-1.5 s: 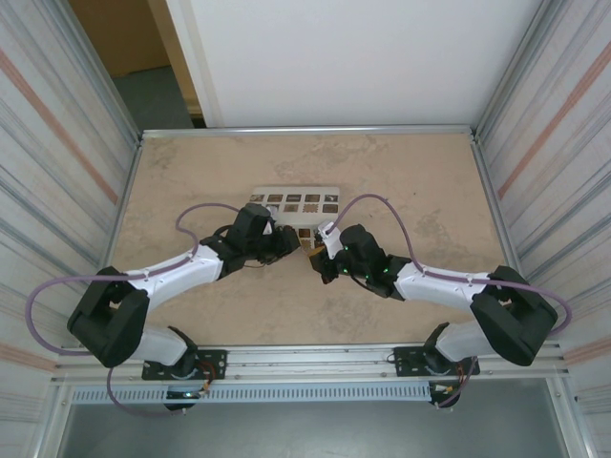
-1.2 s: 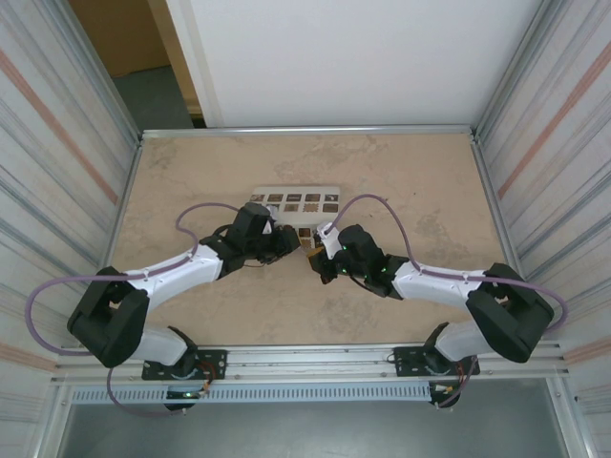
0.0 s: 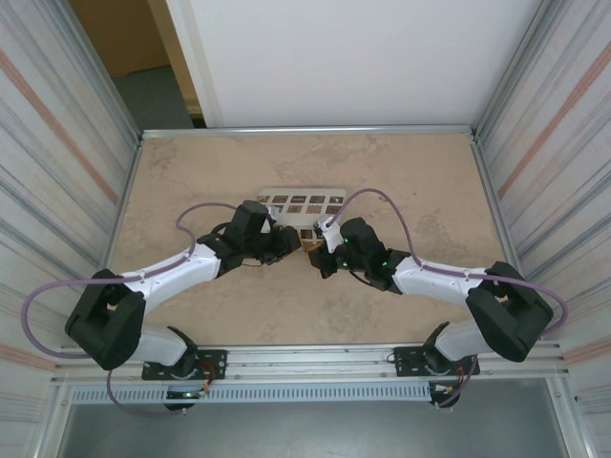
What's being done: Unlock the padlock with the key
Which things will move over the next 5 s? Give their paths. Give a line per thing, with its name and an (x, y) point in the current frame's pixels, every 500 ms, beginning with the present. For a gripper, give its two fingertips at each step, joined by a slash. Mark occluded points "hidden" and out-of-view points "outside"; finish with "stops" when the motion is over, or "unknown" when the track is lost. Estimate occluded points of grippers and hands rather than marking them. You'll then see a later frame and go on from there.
white box with picture squares: (300, 217) (300, 216) (300, 216) (298, 214) (298, 214) (297, 212) (296, 211) (294, 212) (288, 216) stops
robot's left gripper: (297, 248)/(302, 245) (297, 248)/(302, 244) (297, 247)/(302, 244) (297, 244)/(302, 241) (297, 244)/(302, 241) (297, 242)/(302, 238) (298, 239)/(303, 235) (297, 248)/(302, 244) (291, 255)/(298, 248) (275, 258)/(284, 248) (273, 259)/(278, 247)
robot's right gripper: (307, 252)/(307, 252) (305, 251)/(305, 250) (304, 250)/(305, 249) (304, 246)/(304, 246) (304, 245)/(304, 244) (303, 241)/(303, 241) (300, 236)/(300, 236) (301, 247)/(301, 246) (298, 258)/(299, 257) (296, 260)/(297, 260) (293, 259)/(293, 259)

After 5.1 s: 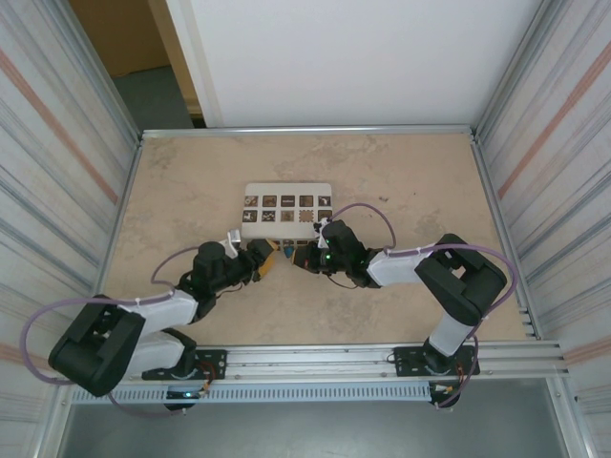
robot's left gripper: (273, 259)/(277, 248) (279, 259)/(282, 249) (284, 255)/(286, 248) (292, 251)/(293, 246) (293, 249)/(294, 247) (295, 250)/(296, 249) (286, 253)/(287, 252) stops
robot's right gripper: (292, 258)/(292, 258) (292, 257)/(292, 258) (292, 256)/(293, 256) (293, 254)/(294, 254) (295, 253)/(298, 254) (311, 251)/(322, 253) (320, 243)/(338, 230) (317, 270)/(329, 242) (309, 277)/(311, 255) (299, 270)/(301, 256) (294, 265)/(296, 256)

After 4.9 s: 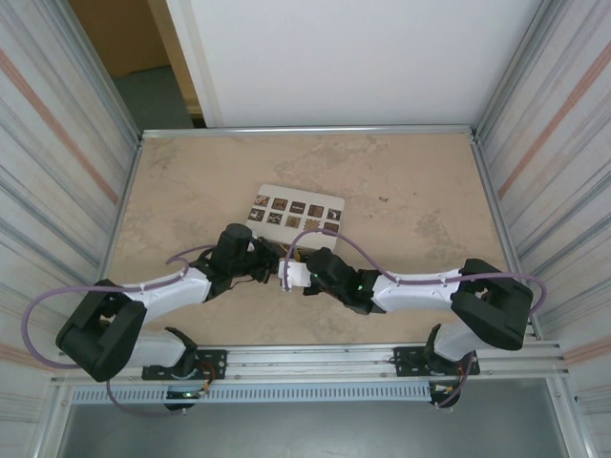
robot's left gripper: (289, 257)/(289, 256) (289, 259)/(290, 257) (290, 258)/(290, 256) (289, 256)/(290, 255) (291, 254)/(291, 253) (294, 259)/(295, 258) (289, 273)/(297, 259) (268, 248)/(281, 235) (254, 247)/(270, 236) (251, 251)/(267, 240) (238, 251)/(252, 236)
robot's right gripper: (295, 266)/(297, 256) (294, 263)/(295, 257) (294, 262)/(294, 259) (294, 259)/(294, 258) (296, 257)/(296, 256) (299, 262)/(299, 262) (310, 261)/(310, 261) (320, 263)/(321, 263) (319, 265)/(320, 265) (321, 267)/(324, 271) (325, 256)/(343, 269)

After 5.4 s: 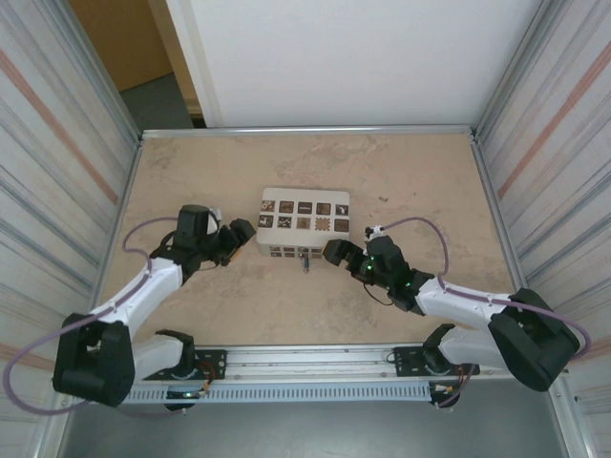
small blue padlock: (306, 261) (312, 258) (317, 255) (319, 253) (319, 253) (319, 253) (319, 253) (319, 253) (319, 253) (319, 253) hidden
robot's left gripper: (242, 247)/(255, 232) (256, 235)/(268, 224) (273, 245)/(285, 238) (268, 247)/(282, 239) (265, 240)/(276, 234) (283, 230)/(292, 226) (293, 230)/(301, 226) stops
robot's right gripper: (325, 248)/(346, 260) (317, 241)/(338, 251) (323, 237)/(345, 244) (329, 235)/(352, 239) (345, 232)/(367, 236) (344, 236)/(362, 240) (344, 238)/(361, 243) (344, 238)/(360, 243) (335, 243)/(351, 246) (322, 252)/(337, 252) (313, 250)/(327, 250)

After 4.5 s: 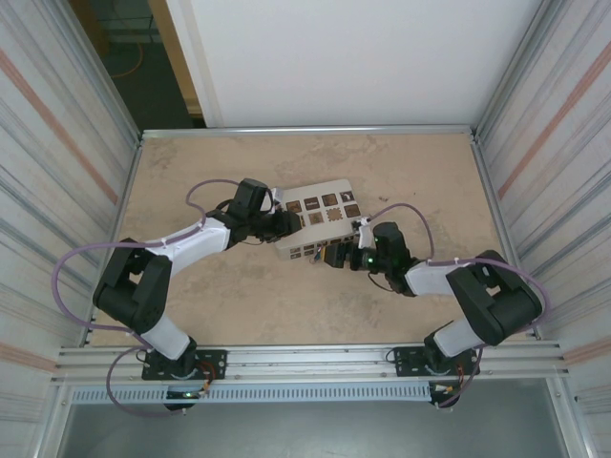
small blue padlock: (319, 253) hidden hidden hidden (317, 254) (319, 255) (320, 256) (320, 257) (324, 253) (330, 244) (337, 235)
robot's right gripper: (322, 252)/(337, 252) (313, 250)/(327, 250) (310, 249)/(322, 247) (311, 248)/(320, 247) (313, 250)/(320, 249) (318, 249)/(322, 249) (322, 248)/(323, 248) (323, 247)/(323, 247) (326, 242)/(327, 242) (330, 237)/(331, 238) (342, 226)/(343, 226)

